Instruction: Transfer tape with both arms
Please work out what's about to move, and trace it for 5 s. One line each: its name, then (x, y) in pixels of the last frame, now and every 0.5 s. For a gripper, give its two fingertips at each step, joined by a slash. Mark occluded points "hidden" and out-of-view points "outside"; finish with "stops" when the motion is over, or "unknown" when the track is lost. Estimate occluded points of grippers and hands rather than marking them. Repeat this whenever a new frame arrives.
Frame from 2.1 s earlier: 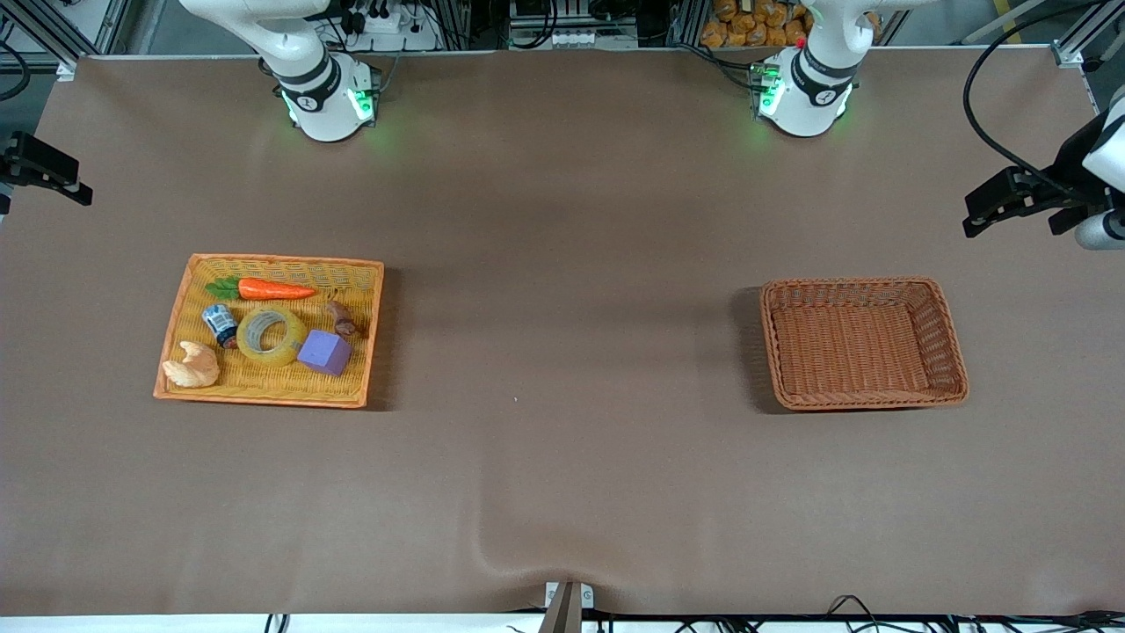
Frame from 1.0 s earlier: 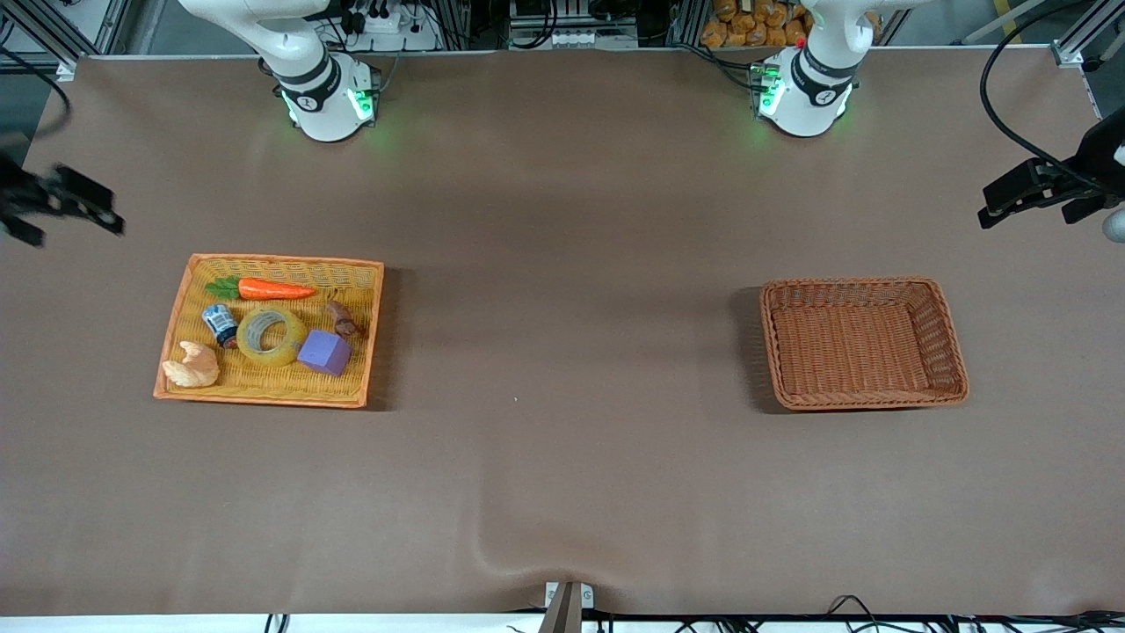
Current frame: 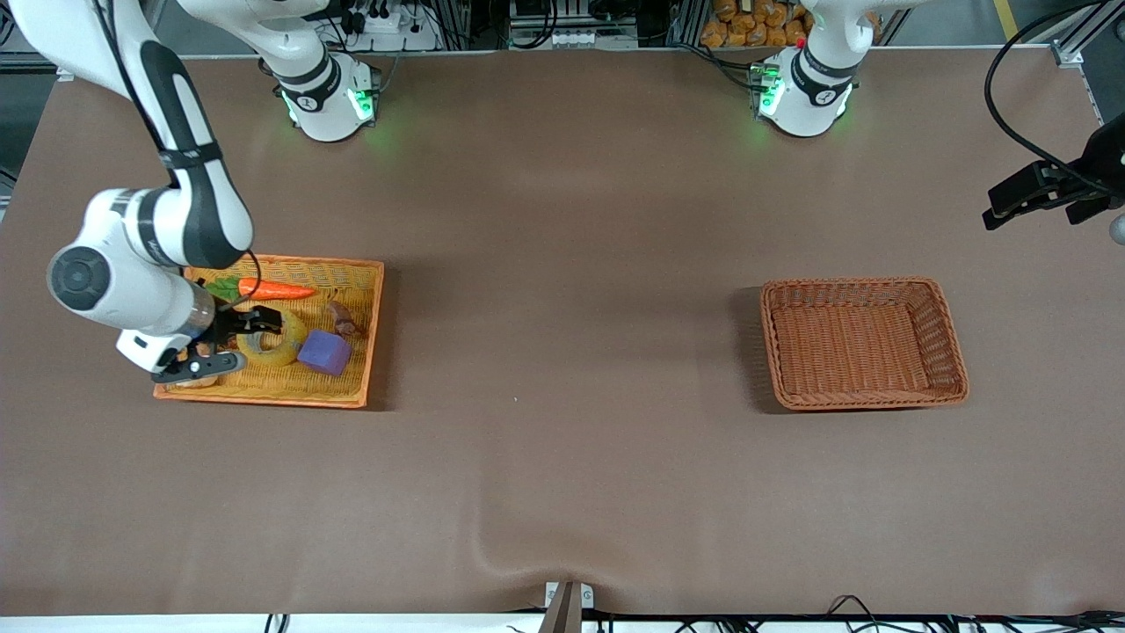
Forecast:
yellow tape roll: (271, 336) (271, 336) (271, 336) (269, 336) (286, 331) (434, 321) (517, 320) (555, 321) stops
robot's left gripper: (989, 224)/(1066, 218) (988, 228)/(1065, 222) (987, 233)/(1064, 227) (987, 234)/(1064, 228) (988, 234)/(1065, 228) (988, 234)/(1065, 228) (976, 249)/(1050, 242) (966, 261)/(1038, 255) (834, 293)/(898, 297) (628, 314)/(684, 311) (578, 319)/(627, 318)
robot's right gripper: (226, 340)/(275, 330) (250, 341)/(297, 330) (268, 330)/(305, 321) (286, 328)/(297, 325) (279, 313)/(291, 309) (448, 299)/(460, 297) (580, 314)/(591, 313) (561, 324)/(593, 324) (459, 314)/(514, 317) (318, 309)/(377, 305) (165, 262)/(229, 250)

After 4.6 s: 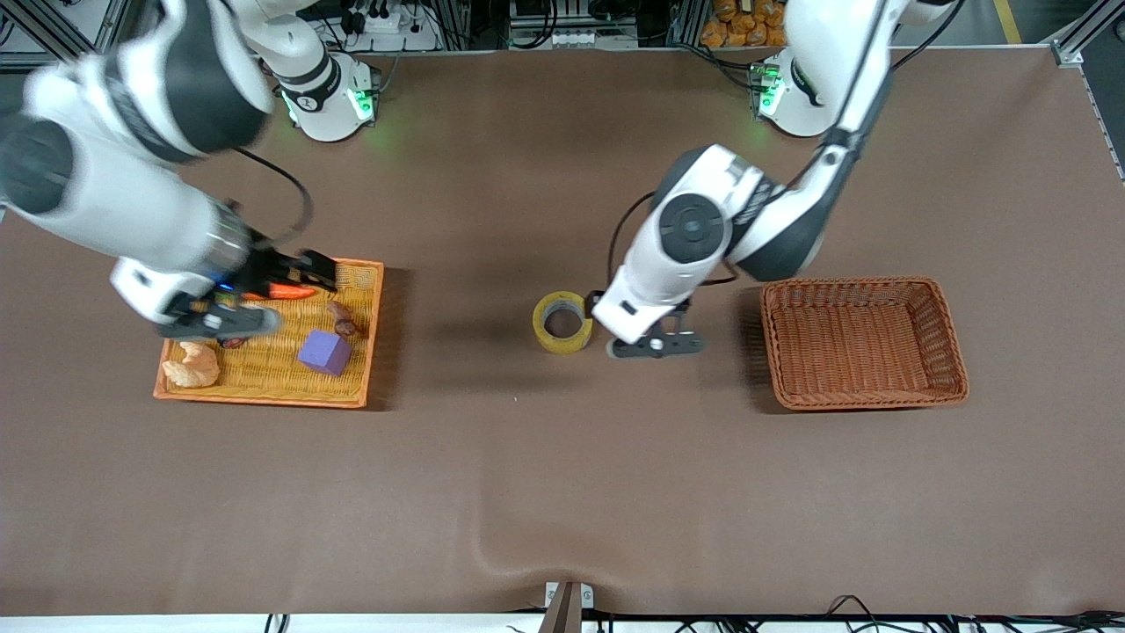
yellow tape roll: (562, 322) (562, 322) (562, 322) (566, 322) (600, 337) (721, 343) (856, 336) (874, 339) stops
robot's left gripper: (602, 318)/(656, 314) (577, 322)/(626, 321) (570, 323)/(616, 323) (579, 321)/(602, 321) (606, 339)/(618, 338) (737, 355)/(751, 356) (891, 341)/(904, 343) (900, 346)/(911, 349) (900, 362)/(937, 369) (924, 348)/(986, 347) (968, 289)/(1040, 283)
robot's right gripper: (276, 293)/(336, 287) (133, 252)/(201, 240) (50, 233)/(125, 227) stops

